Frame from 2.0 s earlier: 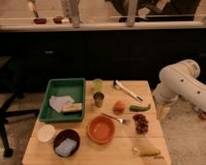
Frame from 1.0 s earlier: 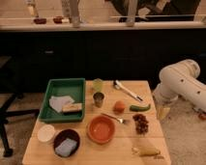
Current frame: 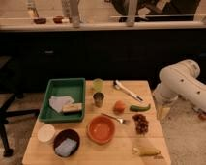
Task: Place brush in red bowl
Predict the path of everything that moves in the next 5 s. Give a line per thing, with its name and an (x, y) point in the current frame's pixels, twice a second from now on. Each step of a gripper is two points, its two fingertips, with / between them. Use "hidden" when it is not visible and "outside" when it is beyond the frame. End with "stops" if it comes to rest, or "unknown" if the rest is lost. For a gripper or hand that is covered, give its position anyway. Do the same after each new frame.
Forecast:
robot's right gripper: (159, 119)/(153, 96) (159, 119)/(153, 96) (159, 119)/(153, 96) (159, 119)/(153, 96) (159, 119)/(153, 96) (159, 119)/(153, 96) (157, 118)/(153, 95) (148, 111)/(147, 90) (142, 106)/(146, 87) (138, 104)/(147, 87) (138, 104)/(147, 87)

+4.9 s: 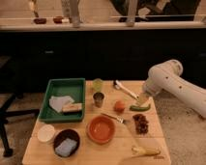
robot's right gripper: (138, 104)/(147, 87) (135, 102)/(148, 87) (131, 97)/(145, 85) (125, 95)/(140, 84) (124, 96)/(138, 85) (123, 95)/(137, 84) (123, 95)/(136, 85) (127, 95)/(140, 86) (126, 95)/(138, 86) (123, 95)/(135, 86) (123, 96)/(134, 88)

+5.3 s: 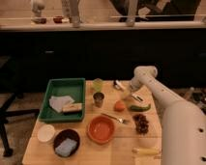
white dish brush: (127, 91) (127, 91) (127, 89) (129, 86) (129, 84) (128, 85) (122, 90) (117, 96) (115, 99) (115, 101) (115, 103)
robot's right gripper: (123, 97)/(134, 88) (126, 95)/(132, 91) (129, 92)/(130, 92) (130, 88)/(130, 88) (131, 86)/(131, 85) (131, 88)/(131, 87) (123, 93)/(124, 92) (118, 99)/(119, 98) (118, 101)/(118, 100) (118, 101)/(118, 100) (117, 105)/(117, 104)

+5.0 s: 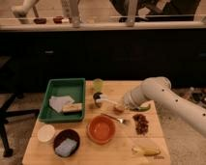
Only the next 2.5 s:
white dish brush: (115, 103) (113, 109) (111, 114) (110, 114) (107, 116) (105, 117)
robot's right gripper: (117, 105)/(117, 104) (113, 111)/(114, 110) (111, 116)/(112, 115) (111, 116)/(112, 115) (110, 117)/(111, 116) (105, 120)/(105, 119)

